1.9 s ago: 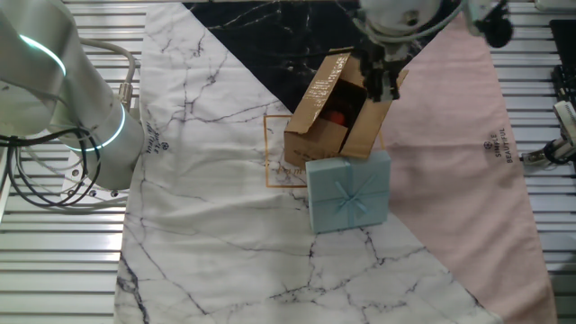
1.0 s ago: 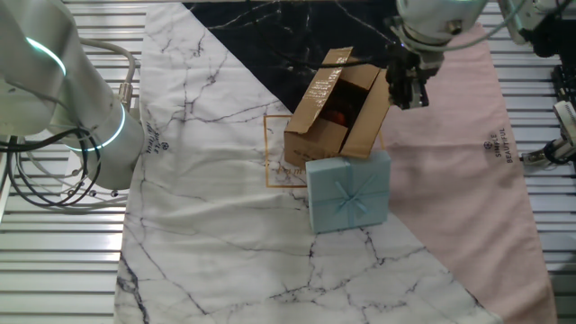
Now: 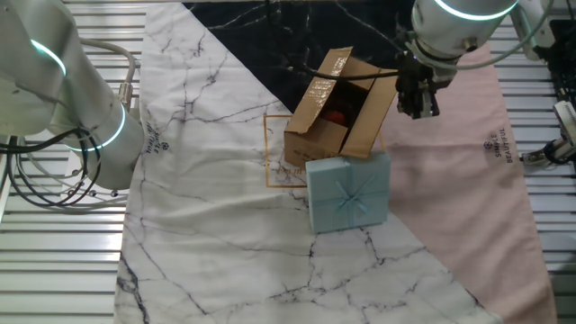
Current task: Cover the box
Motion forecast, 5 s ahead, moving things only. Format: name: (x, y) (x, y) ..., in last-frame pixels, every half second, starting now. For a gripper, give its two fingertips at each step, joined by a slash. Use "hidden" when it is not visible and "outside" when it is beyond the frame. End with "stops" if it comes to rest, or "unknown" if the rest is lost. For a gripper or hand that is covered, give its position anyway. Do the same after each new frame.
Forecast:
gripper: (401, 108)/(401, 108) (398, 110)/(398, 110) (391, 113)/(391, 113) (389, 109)/(389, 109) (382, 108)/(382, 108) (373, 106)/(373, 106) (367, 99)/(367, 99) (357, 97)/(357, 97) (348, 100)/(348, 100) stops

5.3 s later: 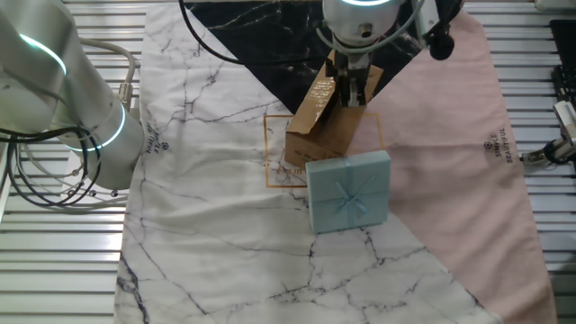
gripper: (346, 100)/(346, 100) (353, 92)/(353, 92) (361, 78)/(361, 78) (352, 69)/(352, 69) (344, 61)/(344, 61) (334, 62)/(334, 62) (329, 68)/(329, 68) (329, 68)/(330, 68) (325, 66)/(333, 70) (317, 61)/(350, 80) (316, 63)/(360, 88)

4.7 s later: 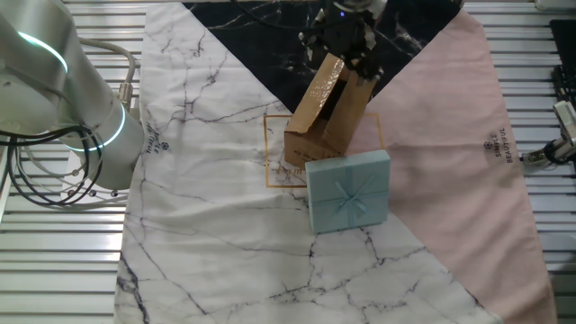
gripper: (316, 61)/(357, 84) (320, 68)/(358, 89) (323, 75)/(359, 95) (322, 79)/(358, 99) (324, 87)/(349, 102) (322, 88)/(347, 104) (321, 89)/(346, 104) (322, 91)/(344, 105) (325, 94)/(342, 104) stops

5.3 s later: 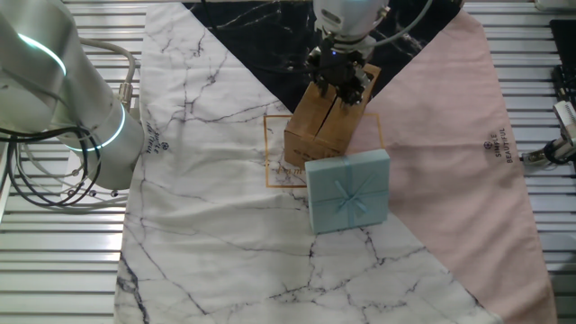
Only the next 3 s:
gripper: (326, 94)/(342, 104) (329, 90)/(346, 101) (336, 84)/(352, 95) (343, 74)/(357, 88) (352, 66)/(359, 84) stops

